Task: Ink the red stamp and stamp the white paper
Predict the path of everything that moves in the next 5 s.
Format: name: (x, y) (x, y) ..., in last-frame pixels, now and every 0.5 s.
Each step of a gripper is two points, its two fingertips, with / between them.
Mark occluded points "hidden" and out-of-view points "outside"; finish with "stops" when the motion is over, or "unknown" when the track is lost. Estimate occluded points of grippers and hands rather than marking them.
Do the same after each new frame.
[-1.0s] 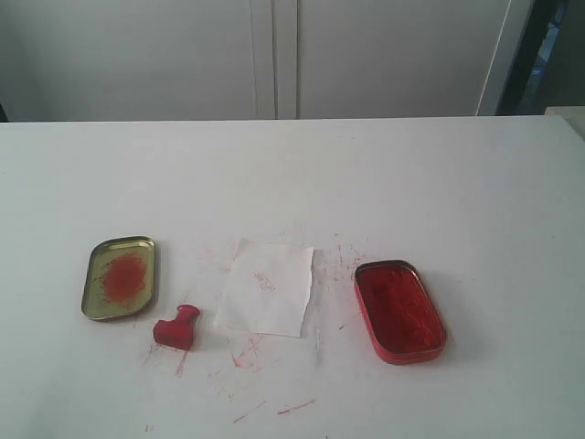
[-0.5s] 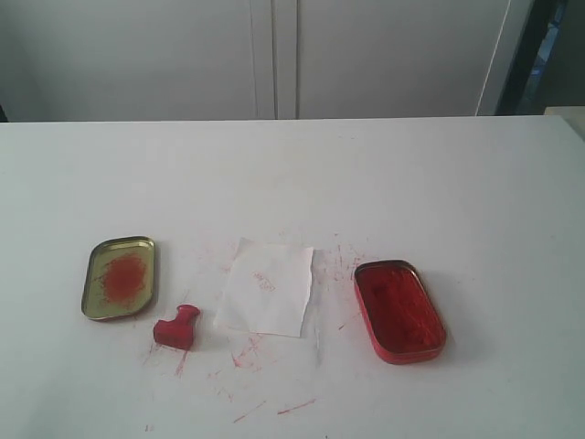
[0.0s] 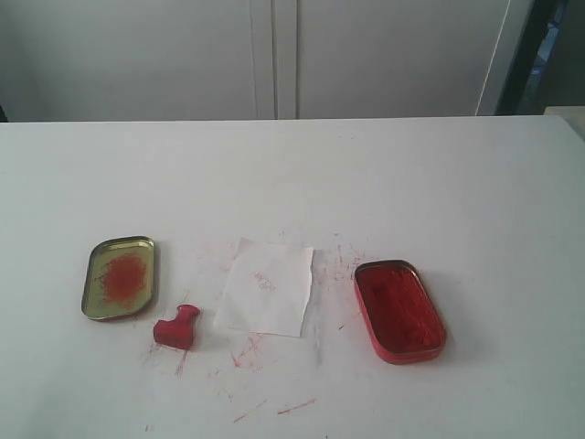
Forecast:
robot's right gripper: outside outside outside outside outside (579, 360)/(579, 360) outside outside outside stops

